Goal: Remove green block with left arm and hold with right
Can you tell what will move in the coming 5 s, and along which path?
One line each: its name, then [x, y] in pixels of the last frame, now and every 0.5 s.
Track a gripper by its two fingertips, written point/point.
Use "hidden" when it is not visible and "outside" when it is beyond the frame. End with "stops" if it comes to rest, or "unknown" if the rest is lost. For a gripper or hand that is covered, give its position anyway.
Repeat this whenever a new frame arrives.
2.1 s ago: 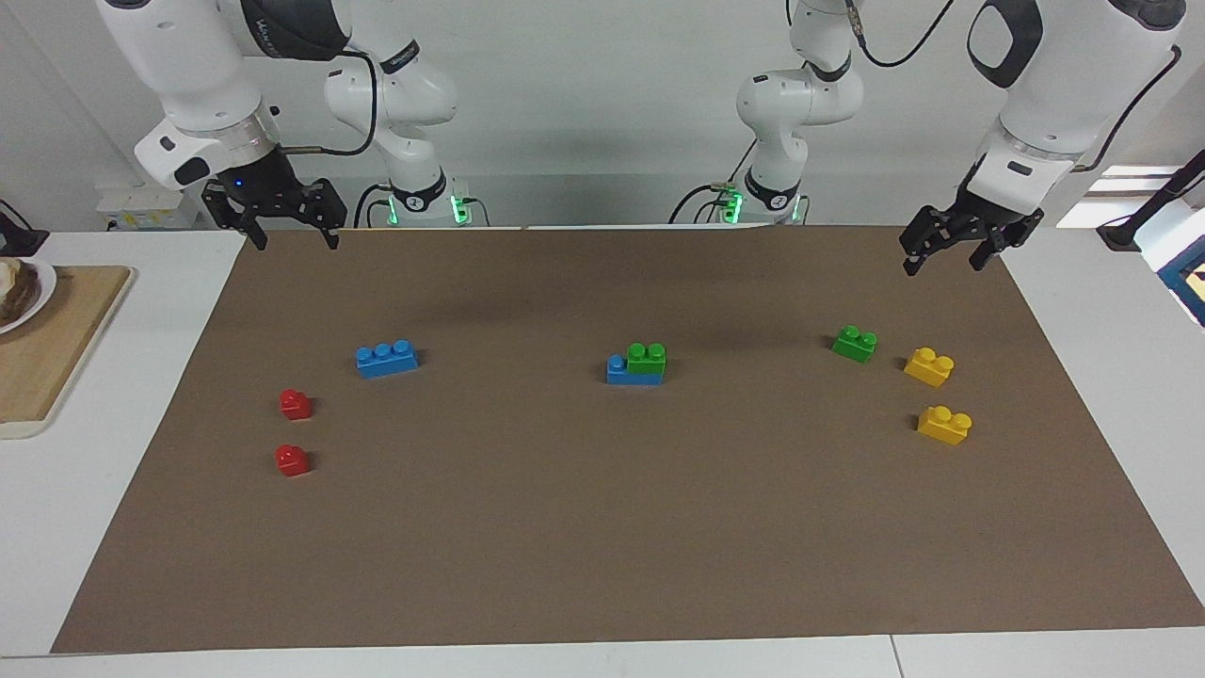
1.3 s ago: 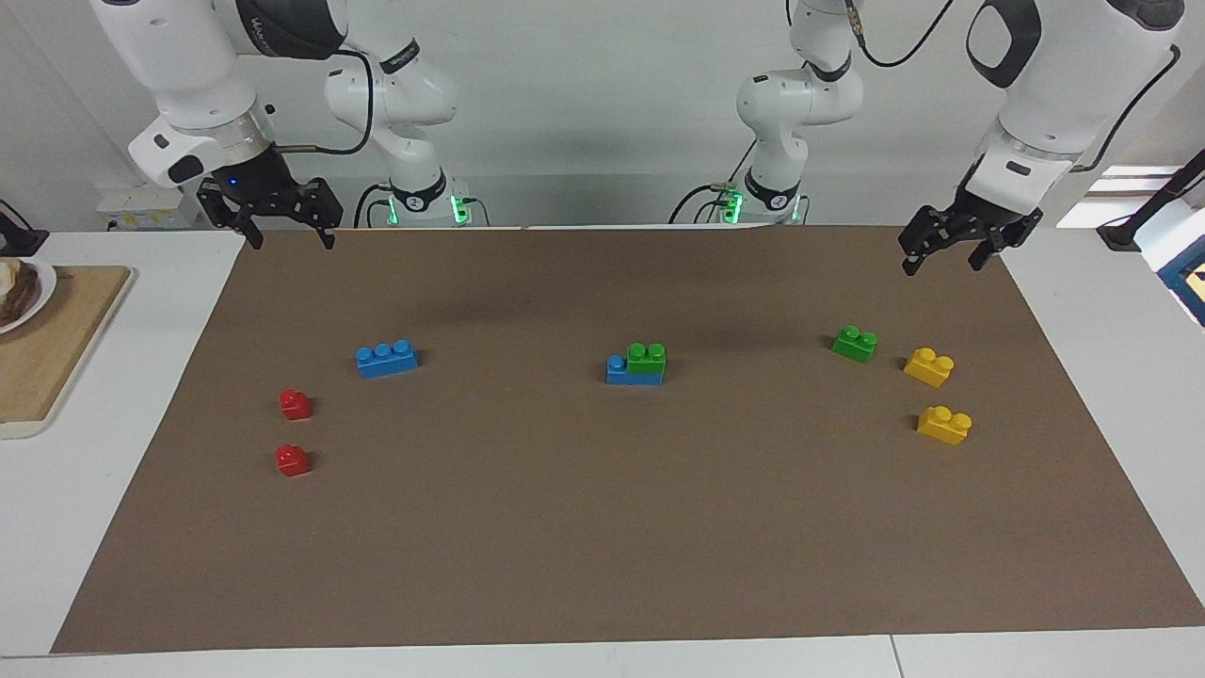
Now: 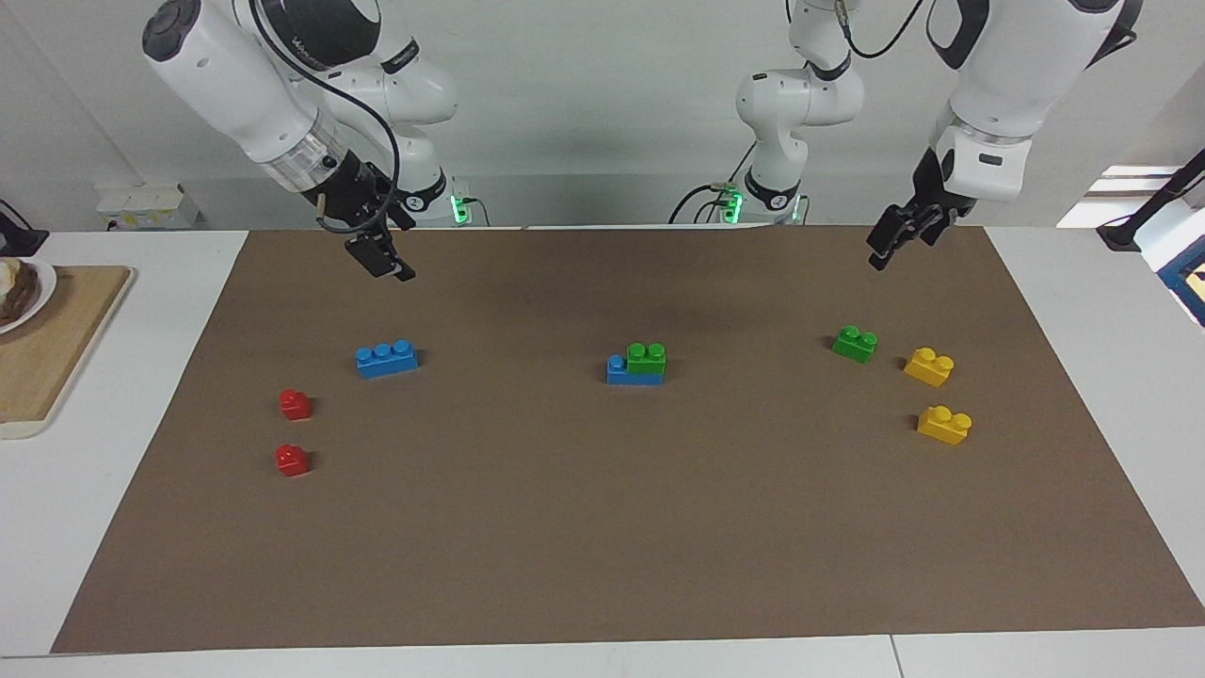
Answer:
robot's left gripper: [883, 265]/[930, 243] [805, 284]/[818, 245] [747, 297]/[740, 257] [691, 339]/[680, 297] [675, 362]/[664, 321] [672, 371]/[660, 330] [667, 379]/[654, 338] stops
robot's right gripper: [408, 228]/[409, 275] [444, 252]/[444, 302] [512, 291]/[513, 341] [561, 319]/[560, 365] [586, 325]/[586, 369] [603, 339]/[600, 380] [607, 347]/[604, 389] [622, 351]/[618, 392] [618, 358]/[615, 395] [615, 361]/[611, 398] [616, 373]/[615, 391]

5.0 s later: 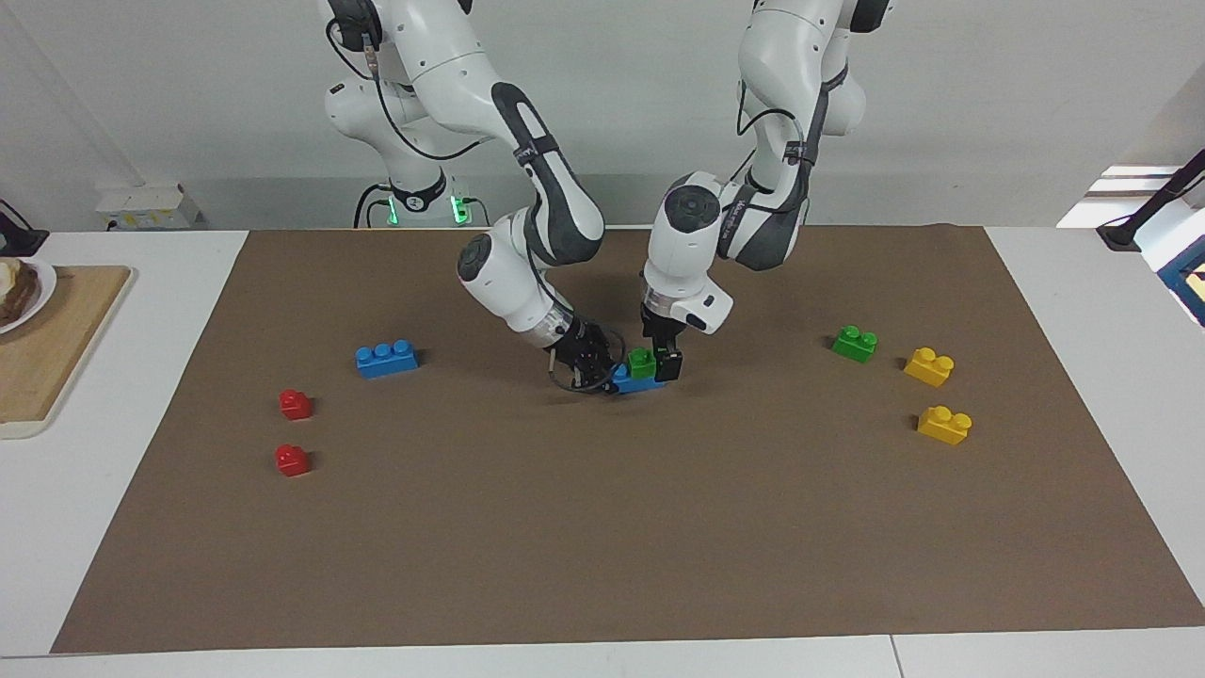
green toy block: [646, 363] [647, 367] [646, 365] [648, 360] [680, 350] [774, 353] [830, 362] [846, 384] [857, 397] stops
long blue toy block: [636, 379] [640, 382] [638, 380] [638, 380] [629, 383] [579, 392] [503, 398] [432, 403] [388, 409] stops
robot's left gripper: [660, 380]/[648, 338] [660, 380]/[648, 339] [660, 376]/[655, 360] [663, 370]/[658, 354] [697, 344]/[691, 328] [808, 370]/[805, 353] [866, 386]/[866, 369] [868, 404]/[870, 389] [865, 414]/[868, 399] [873, 418]/[881, 392] [889, 418]/[900, 381]
robot's right gripper: [616, 373]/[615, 390] [616, 375]/[615, 390] [616, 374]/[616, 389] [616, 375]/[616, 389] [614, 378]/[614, 393] [536, 391]/[536, 409] [408, 400]/[406, 418] [363, 406]/[361, 423] [368, 412]/[367, 429] stops

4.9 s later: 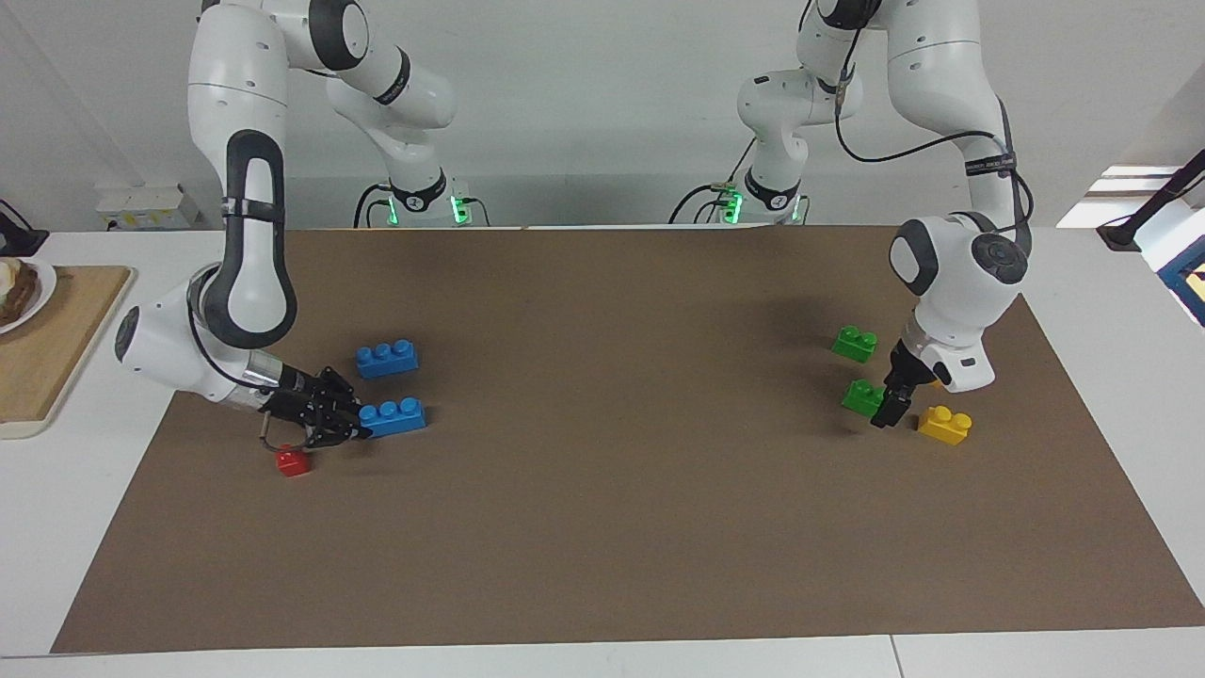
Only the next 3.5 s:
robot's left gripper: [884, 422]/[896, 385] [904, 384]/[927, 352] [914, 328]/[959, 310] [910, 283]/[965, 276] [917, 264]/[977, 259] stops
robot's right gripper: [371, 417]/[370, 434] [368, 413]/[366, 441] [353, 387]/[349, 433] [311, 351]/[320, 391] [264, 323]/[307, 339] [285, 270]/[350, 272] [272, 249]/[341, 245] [266, 246]/[335, 244]

